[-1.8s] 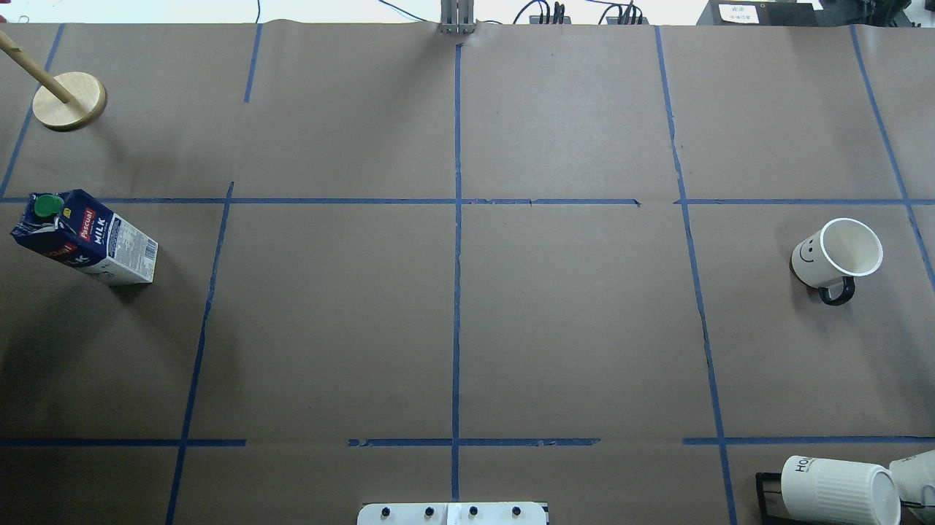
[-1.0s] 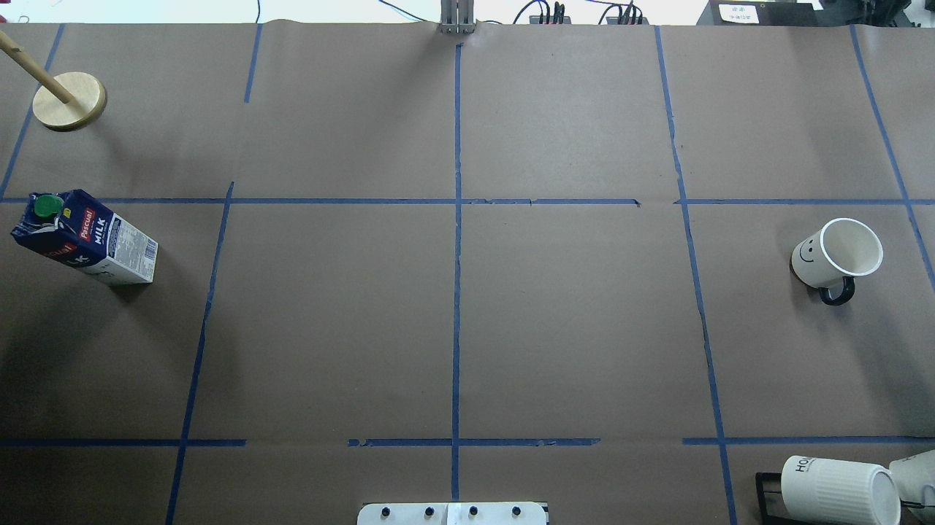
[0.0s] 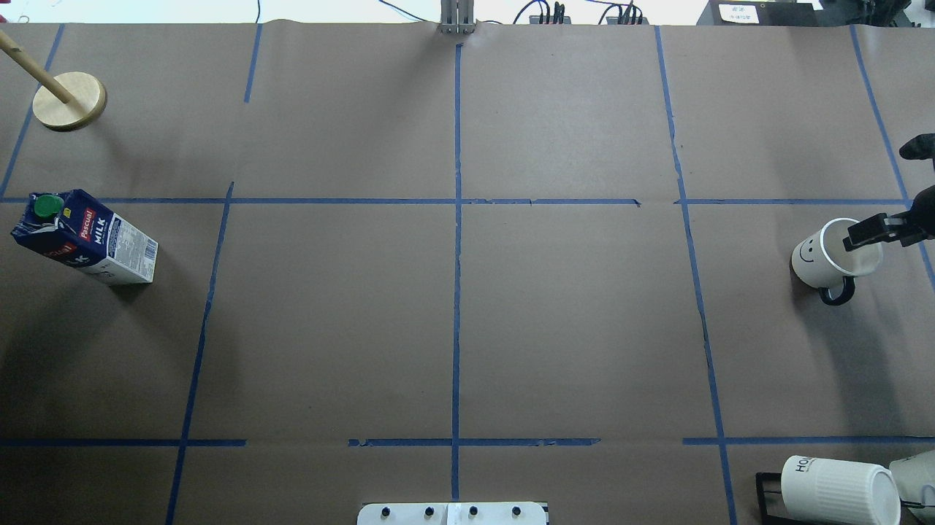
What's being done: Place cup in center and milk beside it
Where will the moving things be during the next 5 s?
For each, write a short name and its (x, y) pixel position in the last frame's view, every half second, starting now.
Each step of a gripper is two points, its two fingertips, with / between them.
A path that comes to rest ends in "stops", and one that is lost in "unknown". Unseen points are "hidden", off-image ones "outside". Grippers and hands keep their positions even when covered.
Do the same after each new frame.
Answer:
white mug with black handle: (837, 258) (834, 259) (830, 258) (735, 209) (589, 198) (505, 217) (475, 234) stops
robot's right gripper: (844, 246)/(896, 241) (833, 254)/(871, 250) (842, 251)/(845, 251) (764, 208)/(767, 208) (612, 202)/(615, 202) (515, 216)/(517, 216) (500, 239)/(503, 239) (490, 235)/(509, 236) (498, 174)/(553, 180) (632, 129)/(692, 122) (856, 139)/(912, 119)

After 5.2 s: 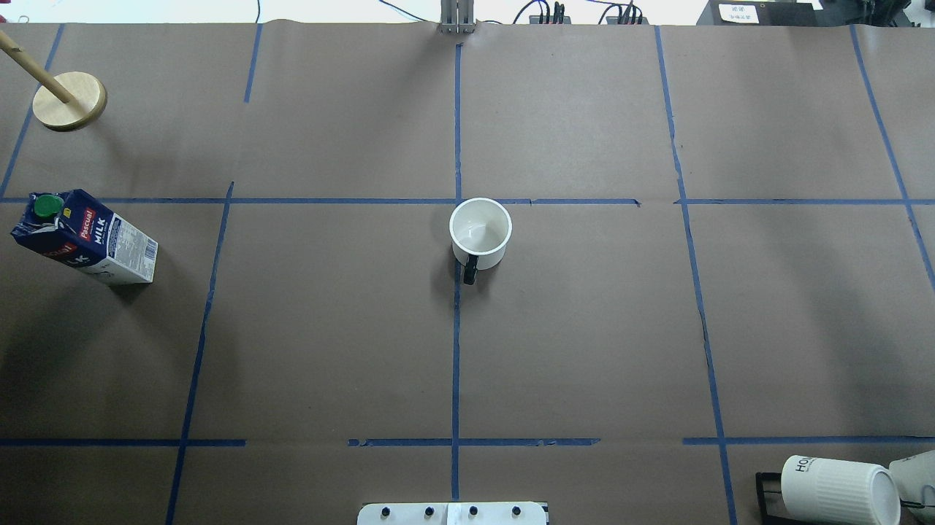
blue and white milk carton: (86, 238) (86, 238) (86, 238) (89, 237) (91, 236) (93, 235) (202, 226) (317, 217) (417, 210) (426, 218) (427, 214)
robot's left gripper: outside outside outside/(34, 193) (8, 217)/(70, 217) (27, 227)/(86, 230) (69, 215)/(97, 215) (121, 173)/(149, 173) (303, 174)/(332, 172) (401, 191)/(428, 190) (406, 202)/(439, 202) (379, 176)/(442, 174)

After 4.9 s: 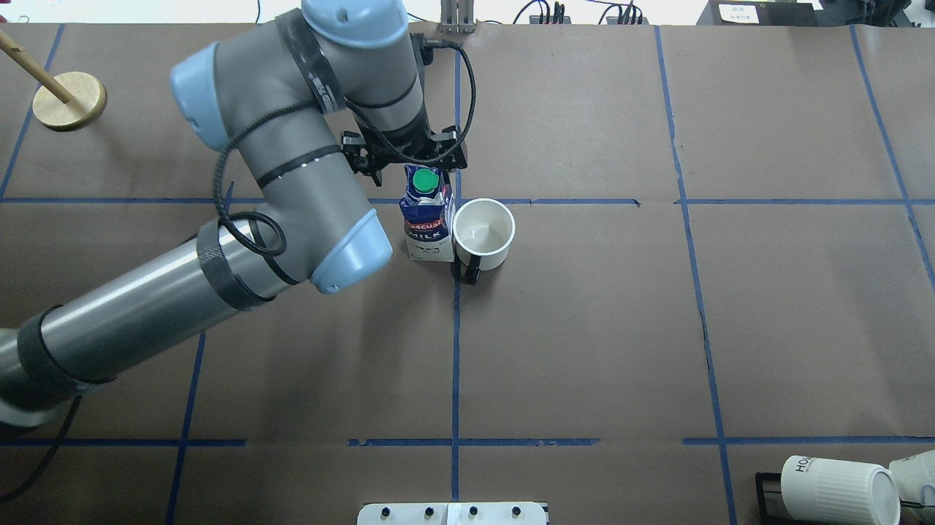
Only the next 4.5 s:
robot's left gripper: (385, 184)/(447, 182) (301, 138)/(368, 140) (96, 122)/(156, 139) outside outside outside outside stops

